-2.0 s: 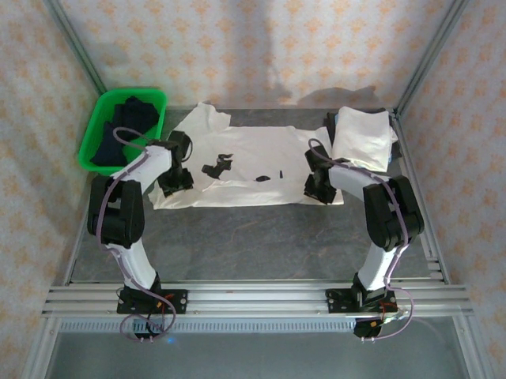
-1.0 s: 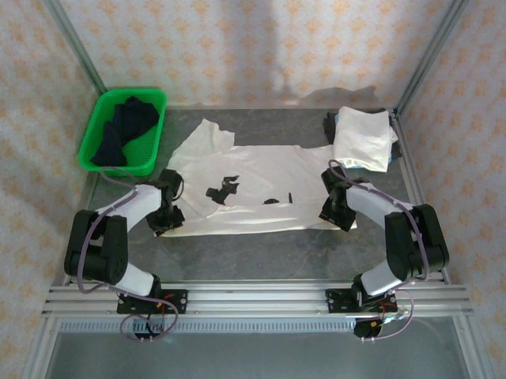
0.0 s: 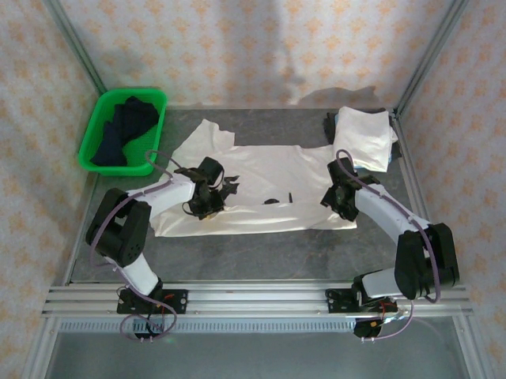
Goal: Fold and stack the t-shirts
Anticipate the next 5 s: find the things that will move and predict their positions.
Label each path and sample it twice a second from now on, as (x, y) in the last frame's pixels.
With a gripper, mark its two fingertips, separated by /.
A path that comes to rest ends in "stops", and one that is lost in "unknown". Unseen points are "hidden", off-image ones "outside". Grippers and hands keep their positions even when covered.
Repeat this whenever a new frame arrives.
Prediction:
robot's left gripper: (212, 215)/(221, 213) (210, 213)/(217, 210) (187, 202)/(196, 198) (189, 203)/(196, 199) (191, 202)/(194, 201) (192, 194)/(192, 194) (198, 176)/(202, 176) (186, 164)/(202, 159) (165, 218)/(181, 210) (158, 224)/(173, 215) (157, 224)/(171, 215)
robot's right gripper: (328, 205)/(345, 211) (328, 204)/(345, 211) (328, 204)/(345, 211) (331, 204)/(348, 210) (331, 205)/(348, 211) (331, 205)/(348, 211) (328, 203)/(345, 209) (261, 198)/(280, 192) (202, 202)/(215, 190) (220, 185)/(223, 183) (258, 189)/(267, 185)

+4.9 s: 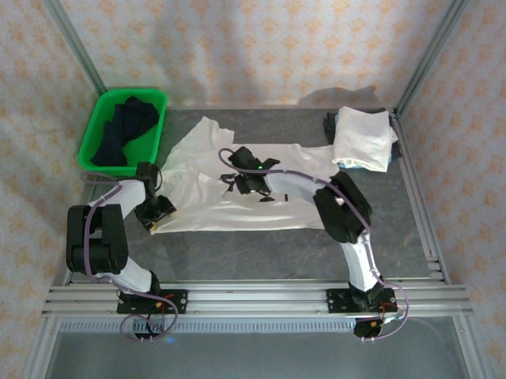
white t-shirt with black print: (247, 184) (240, 187) (236, 188) (235, 189) (235, 190) (234, 194) (233, 200) stops
robot's left gripper: (157, 224)/(172, 215) (153, 229)/(168, 220) (146, 230)/(161, 221) (146, 230)/(161, 221) (146, 230)/(161, 221) (150, 210)/(168, 202) (169, 235)/(187, 227) (167, 175)/(190, 166) (180, 137)/(194, 132) (183, 140)/(196, 135) (192, 135)/(192, 135)
robot's right gripper: (242, 186)/(251, 180) (299, 217)/(311, 215) (333, 227)/(346, 231) (321, 227)/(327, 229) (335, 226)/(343, 230) (306, 197)/(319, 200) (309, 222)/(321, 226) (308, 179)/(324, 184) (309, 154)/(324, 157) (309, 161)/(322, 163) (314, 161)/(316, 162)

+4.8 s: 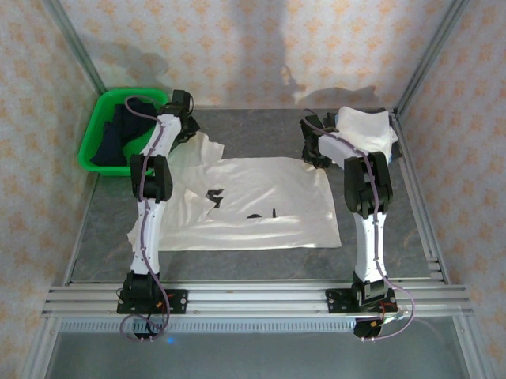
white t-shirt with black print: (232, 201) (233, 204) (234, 208) (236, 209) (236, 197) (237, 205) (238, 211) stops
robot's left gripper: (192, 135)/(192, 135) (188, 133)/(188, 133) (178, 161)/(178, 161) (170, 203)/(170, 203) (169, 139)/(169, 139) (167, 178)/(167, 178) (170, 210)/(170, 210) (166, 206)/(166, 206) (159, 193)/(159, 193) (155, 198)/(155, 198) (156, 221)/(156, 221)
robot's right gripper: (312, 161)/(318, 162) (317, 162)/(317, 162) (322, 178)/(322, 178) (326, 187)/(326, 187) (321, 149)/(321, 149) (319, 174)/(325, 175) (319, 185)/(329, 188) (328, 196)/(333, 198) (332, 190)/(332, 190) (333, 185)/(333, 185) (331, 194)/(331, 194)

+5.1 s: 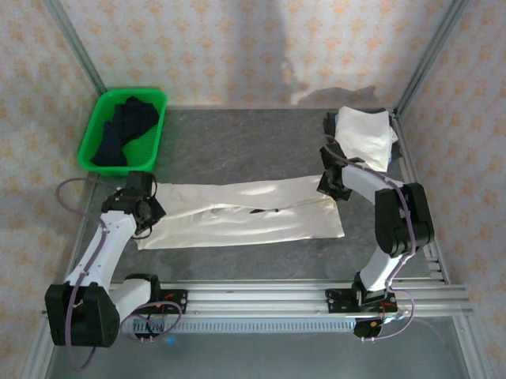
robot's left gripper: (153, 218)/(153, 218) (145, 206)/(145, 206) (141, 218)/(149, 214) (188, 191)/(198, 189) (211, 219)/(216, 219) (202, 206)/(215, 205) (199, 214)/(207, 212) (196, 217)/(205, 216) (202, 217)/(202, 217) (211, 234)/(211, 234) (208, 240)/(222, 240)
robot's right gripper: (331, 193)/(331, 193) (332, 199)/(332, 199) (333, 197)/(338, 198) (310, 206)/(315, 207) (314, 203)/(318, 205) (317, 204)/(321, 205) (319, 204)/(324, 205) (320, 205)/(324, 206) (321, 206)/(325, 207) (321, 206)/(325, 207) (320, 198)/(325, 199)

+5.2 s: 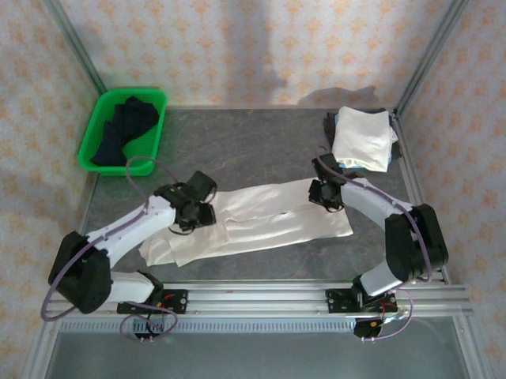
white t-shirt with black print: (244, 221) (245, 221) (246, 220) (247, 218) (248, 217) (256, 201) (260, 199) (260, 201) (256, 202) stops
robot's left gripper: (197, 225)/(212, 223) (158, 216)/(169, 212) (156, 217)/(166, 213) (150, 207)/(162, 200) (196, 214)/(207, 209) (212, 161)/(224, 159) (239, 140)/(252, 136) (240, 129)/(259, 122) (248, 135)/(263, 128) (255, 137)/(276, 131) (213, 207)/(236, 204)
robot's right gripper: (314, 198)/(319, 199) (326, 207)/(330, 208) (311, 189)/(315, 189) (327, 196)/(330, 197) (312, 193)/(318, 194) (313, 214)/(319, 215) (280, 235)/(286, 234) (275, 228)/(282, 227) (269, 239)/(275, 238) (254, 233)/(267, 231) (289, 263)/(303, 261)

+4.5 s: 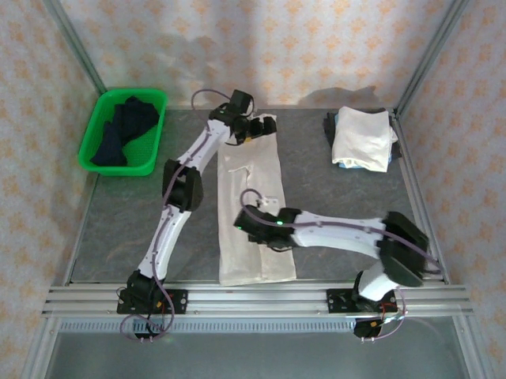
white t-shirt with black print: (253, 203) (253, 203) (252, 202) (252, 202) (252, 202) (252, 202) (251, 191) (249, 176) (249, 170) (249, 167) (249, 165)
robot's left gripper: (255, 136)/(276, 131) (213, 210)/(236, 207) (211, 271)/(229, 272) (217, 274)/(226, 275) (225, 272)/(236, 274) (220, 281)/(232, 284) (230, 272)/(230, 272) (212, 214)/(212, 214) (221, 181)/(221, 181) (224, 170)/(225, 170) (220, 162)/(227, 160)
robot's right gripper: (255, 233)/(268, 231) (289, 263)/(303, 261) (287, 272)/(299, 270) (288, 276)/(298, 274) (287, 274)/(292, 273) (284, 272)/(289, 271) (283, 266)/(286, 265) (278, 203)/(280, 203) (274, 172)/(275, 172) (274, 162)/(278, 162) (279, 164)/(289, 164)

